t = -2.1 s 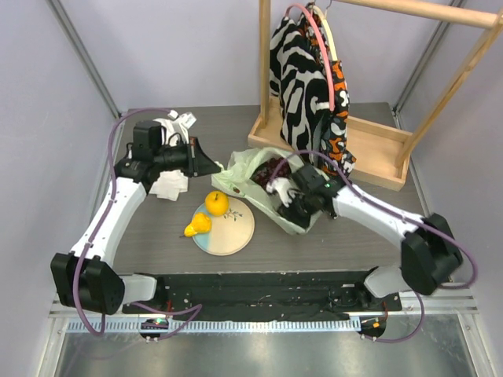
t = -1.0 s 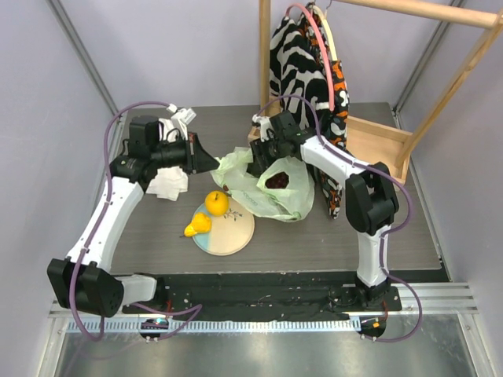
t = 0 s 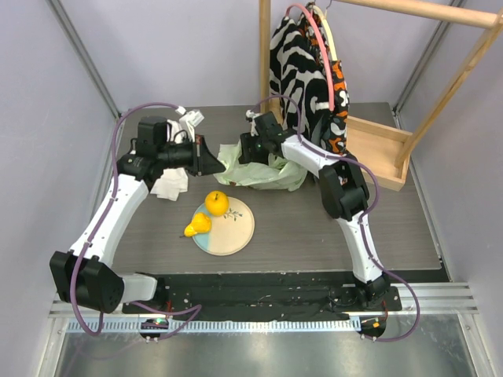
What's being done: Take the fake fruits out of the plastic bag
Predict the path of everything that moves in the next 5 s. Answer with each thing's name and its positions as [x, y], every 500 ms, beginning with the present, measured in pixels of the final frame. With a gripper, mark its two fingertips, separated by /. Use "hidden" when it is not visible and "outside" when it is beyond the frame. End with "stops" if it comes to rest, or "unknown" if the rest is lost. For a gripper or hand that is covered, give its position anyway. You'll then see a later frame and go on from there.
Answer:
pale green plastic bag: [262, 167] [267, 172] [276, 188] [276, 187] [273, 180] [272, 175] [275, 176] [277, 177] [266, 164] [275, 153] [278, 155]
dark green avocado: hidden [258, 163] hidden hidden [260, 168] hidden [267, 168] [276, 171] [272, 146] [274, 140] [283, 144]
green lime-like fruit: hidden hidden hidden hidden hidden hidden hidden hidden [262, 162] [253, 153] [256, 161]
bunch of red grapes: hidden [275, 167] [276, 181] [277, 178] [280, 174] [279, 169] [281, 177] [279, 186] [265, 171] [271, 163] [273, 167]
zebra-print garment on hanger: [300, 82] [301, 82] [300, 82] [301, 82] [301, 82] [302, 81] [304, 78] [303, 76] [303, 74] [305, 69] [309, 68]
orange and black patterned garment on hanger: [330, 110] [330, 110] [330, 110] [330, 110] [330, 110] [331, 110] [333, 109] [332, 109] [336, 108] [343, 102] [347, 103]
robot's left gripper: [226, 168]/[226, 168] [225, 168]/[225, 168] [224, 175]/[224, 175] [223, 175]/[224, 176] [223, 177]/[223, 177] [224, 178]/[224, 178] [226, 169]/[227, 169] [232, 135]/[232, 135] [224, 132]/[238, 135] [242, 114]/[252, 114] [264, 152]/[273, 149]
robot's right gripper: [243, 162]/[256, 159] [268, 172]/[273, 170] [310, 224]/[316, 215] [291, 190]/[297, 176] [296, 170]/[304, 156] [297, 172]/[303, 162] [281, 161]/[288, 149] [269, 173]/[274, 166] [264, 143]/[270, 139] [266, 136]/[272, 134] [274, 136]/[279, 137]

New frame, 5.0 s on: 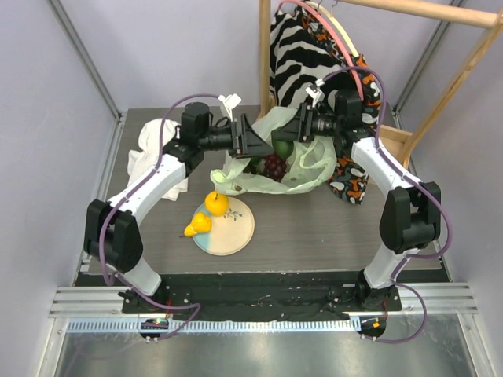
pale green plastic bag: [278, 156] [278, 156] [281, 157] [296, 157] [294, 158] [295, 158] [294, 159] [290, 159] [285, 168] stops
dark green avocado: [283, 145] hidden hidden [248, 190] hidden hidden [234, 218] stops
green lime-like fruit: [256, 161] hidden [260, 163] hidden [267, 155] [268, 154] [267, 159] [267, 158] [266, 161] [266, 164] hidden
bunch of red grapes: [273, 167] [273, 167] [278, 167] [286, 163] [286, 164] [286, 164] [286, 166] [283, 166] [279, 171] stops
zebra-print garment on hanger: [310, 68] [311, 68] [312, 68] [313, 68] [313, 69] [311, 71] [308, 75] [305, 79] stops
orange and black patterned garment on hanger: [347, 103] [350, 101] [350, 101] [351, 101] [351, 101] [350, 102] [347, 104] [342, 108] stops
robot's left gripper: [264, 152]/[273, 149] [280, 149]/[293, 147] [279, 155]/[289, 156] [238, 209]/[240, 224] [219, 222]/[223, 236] [229, 210]/[242, 229] [237, 151]/[256, 172] [242, 130]/[263, 153] [245, 165]/[246, 165] [249, 162]/[250, 162] [254, 168]/[254, 169]
robot's right gripper: [274, 136]/[279, 137] [274, 130]/[279, 134] [275, 130]/[281, 136] [279, 128]/[286, 134] [279, 131]/[287, 135] [282, 132]/[290, 137] [288, 142]/[304, 138] [282, 163]/[295, 157] [286, 214]/[298, 205] [268, 175]/[281, 166] [259, 163]/[276, 155]

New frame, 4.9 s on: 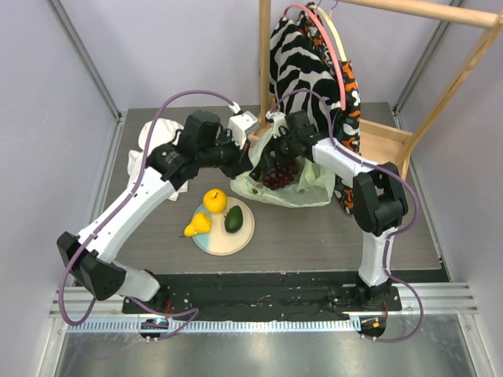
pale green plastic bag: [284, 173] [283, 163] [278, 162] [275, 160] [274, 164] [269, 158] [269, 153] [271, 150] [271, 150] [275, 154] [271, 163]
green lime-like fruit: hidden hidden hidden [266, 166] [279, 159] [272, 171] [243, 218] [217, 236] stops
bunch of red grapes: [280, 174] [277, 169] [274, 165] [275, 161] [273, 168] [274, 165] hidden [277, 163] [277, 163] hidden [270, 176]
robot's left gripper: [253, 166]/[253, 166] [258, 172]/[258, 172] [259, 172]/[259, 172] [247, 174]/[247, 175] [239, 184]/[240, 184] [239, 142]/[239, 142] [237, 125]/[238, 125] [229, 131]/[230, 131] [226, 134]/[226, 134] [229, 135]/[230, 135] [231, 159]/[231, 159]
robot's right gripper: [261, 165]/[278, 157] [253, 164]/[269, 157] [251, 162]/[257, 159] [271, 166]/[274, 163] [297, 201]/[300, 198] [288, 158]/[290, 153] [254, 217]/[254, 212] [226, 230]/[228, 228] [221, 233]/[226, 229] [231, 210]/[235, 205] [266, 180]/[270, 175]

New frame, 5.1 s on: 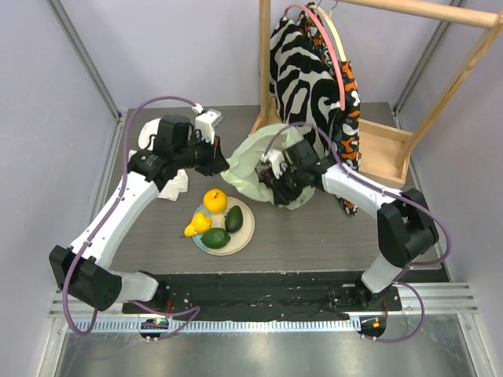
pale green plastic bag: [270, 165] [264, 182] [267, 183] [264, 174] [264, 172] [268, 166] [271, 158] [270, 157] [270, 157] [269, 163] [266, 170]
dark purple round fruit: hidden hidden hidden hidden [255, 168] [253, 195] [250, 234] [245, 238] [240, 235] stops
bunch of red grapes: [270, 176] [272, 172] [273, 174] [269, 171] [270, 170] [272, 168] [273, 165] [273, 166] [272, 166] [274, 169] [271, 173]
robot's left gripper: [228, 165]/[228, 165] [216, 182]/[216, 183] [216, 178]/[216, 178] [218, 179]/[218, 179] [219, 177]/[220, 177] [226, 158]/[226, 159] [225, 150]/[225, 150] [216, 155]/[216, 155] [218, 155]/[218, 155] [222, 156]/[222, 156] [221, 164]/[222, 165]
robot's right gripper: [274, 203]/[278, 198] [278, 200]/[283, 191] [255, 184]/[267, 173] [244, 172]/[257, 162] [245, 178]/[254, 169] [273, 174]/[281, 160] [260, 246]/[256, 228] [251, 244]/[248, 228] [241, 241]/[241, 221] [243, 227]/[245, 206] [261, 174]/[264, 164]

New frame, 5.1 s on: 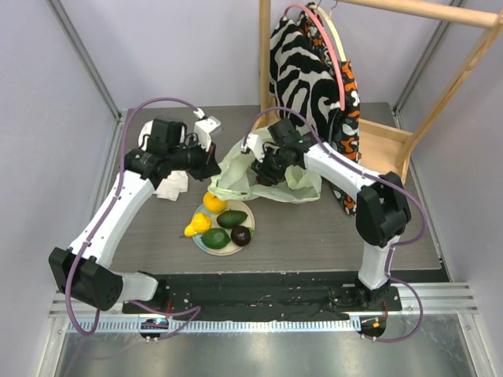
pale green plastic bag: [265, 171] [261, 172] [262, 176] [263, 187] [260, 188] [259, 189] [259, 189] [259, 190] [259, 189] [259, 187] [259, 185]
bunch of red grapes: [270, 174] [270, 172] [268, 167] [256, 166] [237, 188] [232, 211] [223, 217] [210, 213] [224, 221] stops
robot's left gripper: [220, 170]/[220, 170] [218, 178]/[218, 179] [218, 175]/[219, 175] [220, 161]/[220, 161] [205, 129]/[228, 140] [166, 116]/[195, 127] [151, 127]/[181, 136] [152, 128]/[181, 136] [159, 133]/[186, 139] [166, 138]/[191, 145] [164, 176]/[187, 195]
robot's right gripper: [263, 182]/[266, 173] [267, 173]/[274, 159] [269, 162]/[269, 162] [262, 146]/[263, 146] [238, 173]/[238, 172] [231, 195]/[231, 195] [216, 200]/[216, 200] [206, 195]/[206, 195] [227, 204]/[230, 198] [240, 184]/[244, 177] [281, 182]/[292, 168]

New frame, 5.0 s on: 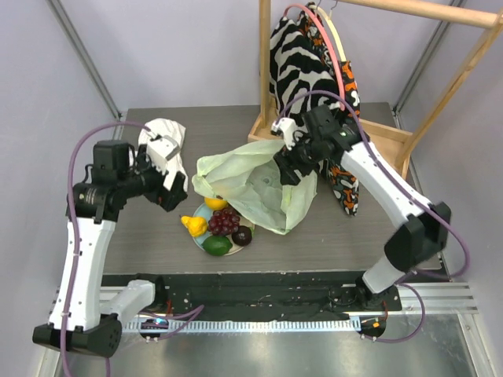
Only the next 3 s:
pale green plastic bag: [259, 185] [258, 185] [227, 161] [198, 150] [199, 150] [205, 143] [214, 124]
robot's left gripper: [164, 176]/[187, 195] [168, 197]/[191, 207] [166, 192]/[190, 200] [165, 191]/[190, 197] [162, 199]/[188, 206] [166, 198]/[186, 210] [173, 133]/[195, 140]
robot's right gripper: [281, 182]/[292, 168] [299, 198]/[314, 181] [246, 144]/[248, 141] [262, 159]/[283, 142] [304, 198]/[327, 181] [305, 196]/[327, 178] [306, 190]/[329, 172]

